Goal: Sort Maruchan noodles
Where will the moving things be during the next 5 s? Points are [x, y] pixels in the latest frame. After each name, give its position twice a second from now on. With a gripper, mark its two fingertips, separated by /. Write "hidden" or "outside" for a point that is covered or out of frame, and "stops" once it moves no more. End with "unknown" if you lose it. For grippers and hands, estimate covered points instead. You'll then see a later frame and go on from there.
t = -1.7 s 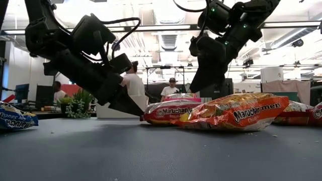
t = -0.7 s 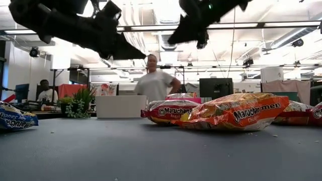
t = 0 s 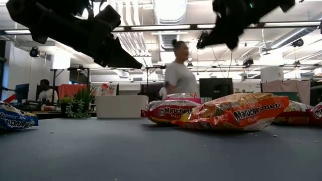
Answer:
red roast beef ramen packet: [173, 113] [173, 113] [168, 112] [162, 112] [160, 112] [159, 112] [158, 112] [159, 111] [160, 110] [161, 106] [172, 98]
robot's left gripper: [141, 66]/[141, 66] [159, 74]/[160, 74] [144, 91]/[140, 95] [131, 106]/[128, 108] [142, 92]/[134, 99] [134, 102]/[124, 108] [132, 107]/[125, 112] [134, 119]/[128, 126] [136, 119]/[136, 119] [138, 107]/[138, 107] [152, 93]/[152, 93]
robot's right gripper: [200, 48]/[200, 48] [214, 100]/[214, 100] [200, 114]/[200, 114] [183, 123]/[183, 123] [178, 126]/[178, 126] [178, 126]/[178, 126] [178, 126]/[178, 126] [176, 125]/[176, 125] [175, 118]/[175, 118] [169, 75]/[169, 75] [182, 58]/[179, 64]

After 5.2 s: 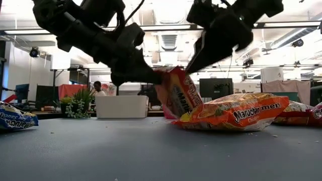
robot's left gripper: [161, 81]/[161, 81] [162, 78]/[162, 78] [164, 75]/[164, 75] [164, 75]/[164, 75] [161, 80]/[162, 79] [147, 89]/[149, 90] [164, 98]/[166, 99] [166, 100]/[167, 100] [166, 97]/[167, 96] [161, 82]/[161, 81] [160, 88]/[160, 88]
robot's right gripper: [188, 75]/[185, 76] [189, 77]/[189, 78] [200, 71]/[200, 74] [181, 85]/[186, 84] [179, 90]/[180, 90] [178, 91]/[178, 91] [179, 92]/[180, 93] [179, 91]/[180, 92] [182, 60]/[184, 65] [189, 34]/[191, 40] [191, 55]/[192, 61]

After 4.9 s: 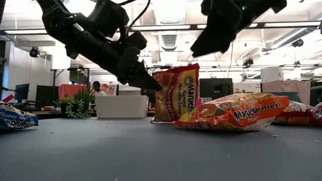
red roast beef ramen packet: [176, 95] [176, 95] [174, 96] [174, 96] [174, 96] [173, 89] [162, 71] [141, 65] [131, 80] [132, 90] [130, 92]
robot's left gripper: [160, 88]/[160, 88] [160, 89]/[160, 89] [158, 92]/[158, 93] [160, 89]/[161, 90] [169, 96]/[171, 95] [169, 96]/[170, 95] [157, 63]/[159, 60] [133, 62]/[137, 61] [130, 77]/[133, 76] [127, 86]/[131, 85] [126, 87]/[132, 85]
robot's right gripper: [192, 51]/[193, 56] [192, 79]/[193, 82] [180, 99]/[181, 99] [181, 98]/[182, 98] [181, 97]/[182, 98] [180, 83]/[181, 86] [190, 36]/[192, 41] [191, 38]/[192, 41] [191, 49]/[193, 50] [195, 61]/[197, 62] [195, 63]/[197, 64]

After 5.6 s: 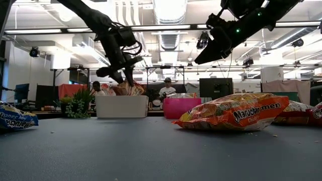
robot's left gripper: [126, 88]/[131, 87] [124, 89]/[132, 86] [122, 89]/[131, 86] [132, 96]/[133, 96] [134, 92]/[134, 92] [125, 103]/[125, 103] [132, 100]/[132, 100] [136, 95]/[136, 95] [155, 60]/[155, 60] [157, 43]/[157, 43] [160, 46]/[160, 46]
robot's right gripper: [195, 62]/[197, 64] [195, 62]/[197, 64] [195, 62]/[197, 64] [195, 62]/[197, 63] [195, 62]/[197, 63] [195, 62]/[197, 63] [195, 62]/[197, 63] [195, 62]/[197, 64] [198, 52]/[198, 61] [226, 41]/[226, 45] [227, 68]/[227, 68]

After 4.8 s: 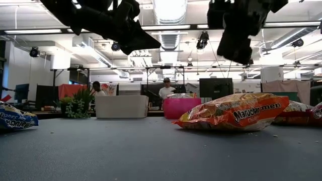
orange chicken ramen packet: [233, 112] [233, 113] [207, 114] [206, 114] [206, 114] [204, 112] [210, 114] [209, 114] [207, 113] [205, 112] [203, 113]
robot's left gripper: [160, 45]/[160, 45] [160, 46]/[160, 46] [158, 50]/[158, 50] [160, 65]/[160, 65] [192, 86]/[192, 86] [180, 109]/[180, 109] [172, 85]/[172, 85] [188, 79]/[188, 79] [196, 95]/[196, 95] [188, 112]/[188, 112] [187, 113]/[187, 113]
robot's right gripper: [221, 53]/[221, 53] [244, 103]/[244, 103] [194, 100]/[194, 100] [220, 86]/[220, 86] [224, 75]/[224, 75] [221, 78]/[221, 78] [218, 79]/[218, 79] [221, 81]/[223, 86] [219, 87]/[223, 102] [207, 87]/[211, 111] [203, 94]/[206, 120]

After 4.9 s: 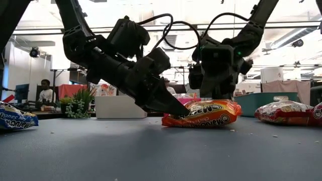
orange chicken ramen packet: [203, 113] [203, 113] [203, 110] [185, 93] [173, 79] [172, 76] [175, 83] [178, 89] [179, 92] stops
robot's left gripper: [187, 113]/[187, 113] [187, 114]/[187, 114] [187, 109]/[187, 109] [171, 75]/[171, 75] [154, 20]/[154, 20] [150, 15]/[150, 15] [150, 19]/[150, 19] [149, 20]/[149, 20] [149, 20]/[149, 20] [154, 27]/[154, 27] [154, 27]/[154, 27]
robot's right gripper: [203, 95]/[206, 120] [203, 94]/[206, 116] [205, 98]/[206, 107] [190, 81]/[190, 88] [169, 68]/[170, 74] [175, 75]/[176, 77] [176, 78]/[178, 80] [179, 83]/[181, 85] [188, 84]/[190, 86] [196, 88]/[197, 89] [196, 94]/[196, 94]

